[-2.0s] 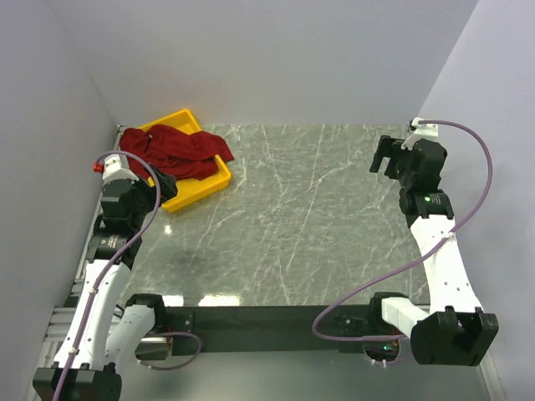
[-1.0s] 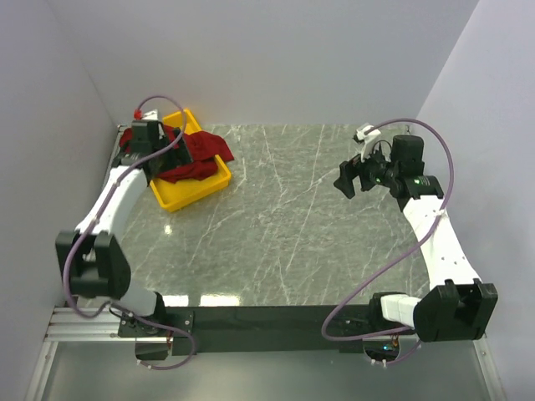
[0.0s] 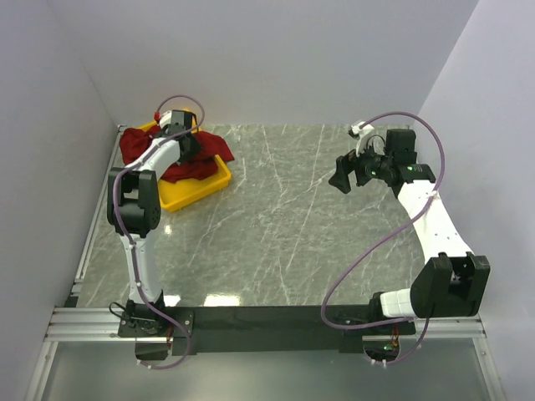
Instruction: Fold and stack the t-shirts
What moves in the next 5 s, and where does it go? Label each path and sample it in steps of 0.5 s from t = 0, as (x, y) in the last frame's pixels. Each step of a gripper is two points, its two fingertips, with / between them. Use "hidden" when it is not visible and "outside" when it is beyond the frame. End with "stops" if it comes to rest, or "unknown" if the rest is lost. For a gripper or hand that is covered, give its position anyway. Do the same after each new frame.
red t-shirt: (176, 153) (194, 141) (212, 130) (237, 133) (268, 146) (294, 161) (295, 181) (295, 199) stops
robot's left gripper: (185, 159)/(195, 151) (187, 146)/(187, 146) (210, 76)/(210, 76) (262, 1)/(262, 1) (297, 1)/(297, 1) (321, 81)/(326, 81) (255, 131)/(283, 134) (220, 150)/(247, 144) (236, 156)/(256, 148) (243, 159)/(244, 158) (226, 171)/(227, 170)
robot's right gripper: (329, 181)/(348, 165) (329, 180)/(347, 164) (339, 174)/(360, 157) (350, 166)/(374, 150) (362, 164)/(390, 153) (363, 169)/(390, 158) (360, 174)/(386, 162) (347, 184)/(368, 172) (345, 186)/(366, 174) stops

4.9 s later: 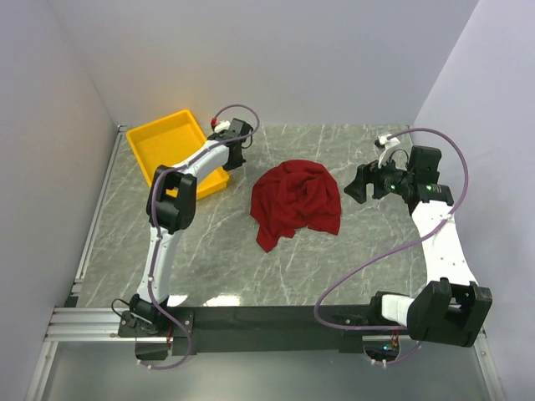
red t-shirt: (295, 199) (295, 199) (295, 199) (295, 199) (295, 199) (295, 199) (295, 198) (296, 192) (299, 181) stops
yellow plastic bin: (177, 160) (156, 162) (142, 165) stops
robot's left gripper: (231, 167)/(232, 167) (195, 183)/(198, 182) (185, 178)/(193, 174) (198, 159)/(219, 155) (171, 178)/(195, 170) (174, 190)/(197, 180) (183, 191)/(205, 183) (203, 185)/(223, 184) (267, 195)/(286, 204) (294, 204)/(318, 216) (295, 195)/(315, 197)
robot's right gripper: (344, 189)/(364, 178) (344, 189)/(364, 178) (344, 191)/(364, 179) (332, 222)/(341, 200) (322, 229)/(331, 211) (322, 230)/(328, 219) (332, 206)/(332, 206) (329, 145)/(329, 145) (329, 110)/(329, 110) stops

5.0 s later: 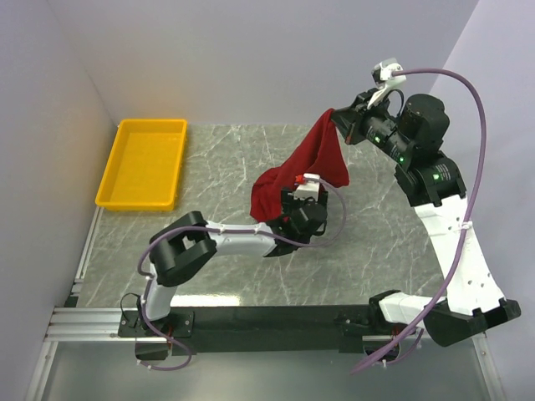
red t-shirt: (300, 181) (303, 176) (318, 164) (375, 145) (374, 169) (292, 221) (276, 225) stops
robot's left gripper: (294, 196)/(318, 198) (281, 191)/(281, 191) (268, 165)/(268, 165) (300, 115)/(300, 115) (282, 142)/(282, 142) (237, 225)/(237, 225) (213, 239)/(213, 239) (202, 235)/(202, 235) (205, 236)/(205, 236) stops
robot's right gripper: (329, 112)/(329, 112) (352, 113)/(352, 113) (379, 116)/(379, 116) (501, 21)/(501, 21) (420, 33)/(420, 33) (286, 119)/(286, 119) (223, 148)/(231, 140) (300, 151)/(315, 136) (345, 229)/(358, 220) (358, 242)/(370, 234) (365, 241)/(365, 241)

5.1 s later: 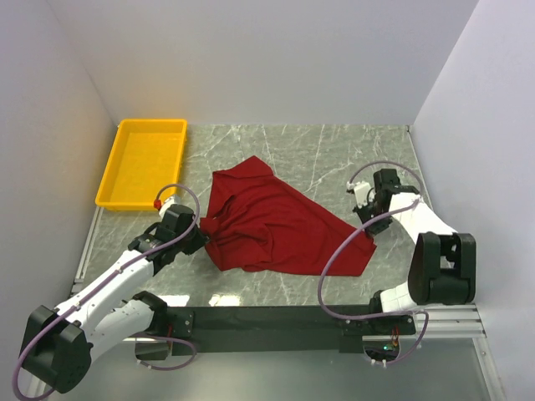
red t-shirt: (273, 226) (283, 217) (287, 208) (288, 206) (288, 206) (288, 206) (288, 209) (292, 209) stops
robot's left gripper: (208, 238)/(208, 238) (208, 238)/(208, 238) (218, 230)/(218, 230) (221, 226)/(221, 226) (220, 229)/(220, 229) (219, 231)/(219, 231) (217, 227)/(217, 227) (224, 215)/(224, 215) stops
robot's right gripper: (367, 236)/(367, 236) (388, 156)/(388, 156) (373, 153)/(392, 148) (357, 219)/(369, 209) (353, 231)/(367, 227) (359, 229)/(360, 229) (372, 223)/(372, 223) (360, 198)/(370, 198) (352, 227)/(367, 224) (351, 237)/(366, 237) (354, 235)/(358, 235)

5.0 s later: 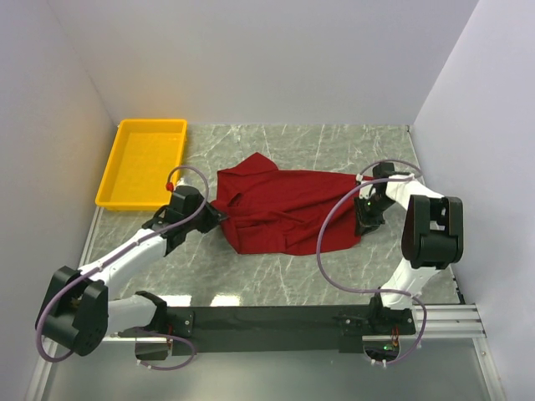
red t-shirt: (293, 209) (290, 211) (295, 223) (296, 226) (297, 230) stops
robot's left gripper: (226, 216)/(226, 216) (222, 222)/(222, 222) (219, 239)/(219, 239) (218, 255)/(218, 255) (205, 273)/(218, 264) (212, 224)/(229, 216) (215, 169)/(229, 163) (216, 168)/(229, 165) (212, 170)/(224, 174) (220, 164)/(230, 172) (226, 171)/(234, 178)
robot's right gripper: (355, 235)/(358, 235) (373, 235)/(373, 235) (390, 251)/(390, 251) (394, 259)/(394, 259) (394, 265)/(404, 262) (377, 227)/(393, 221) (367, 193)/(381, 191) (366, 185)/(379, 184) stops

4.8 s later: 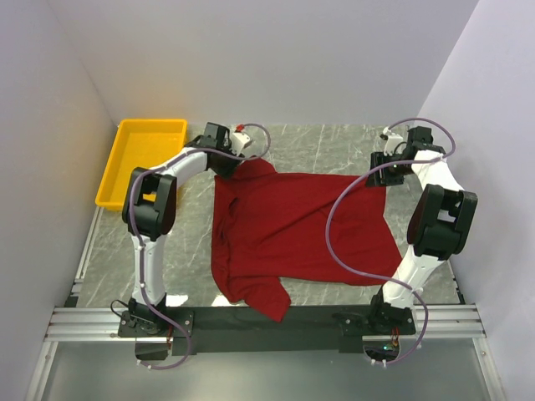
red t-shirt: (298, 231) (298, 231) (298, 231) (298, 230) (298, 230) (298, 230) (298, 230) (298, 230) (298, 227) (299, 220) (299, 223)
robot's left gripper: (225, 167)/(233, 175) (225, 170)/(230, 174) (229, 170)/(229, 170) (224, 165)/(224, 165) (221, 167)/(222, 166) (221, 166)/(222, 166) (222, 164)/(223, 164) (223, 163)/(224, 163) (222, 158)/(222, 158) (220, 151)/(221, 151) (219, 171)/(226, 166)
robot's right gripper: (366, 185)/(379, 184) (366, 184)/(379, 183) (366, 184)/(379, 183) (365, 188)/(378, 187) (367, 181)/(380, 181) (374, 171)/(386, 172) (376, 180)/(386, 181) (378, 182)/(378, 182) (379, 167)/(379, 167) (383, 155)/(383, 155) (379, 169)/(379, 169)

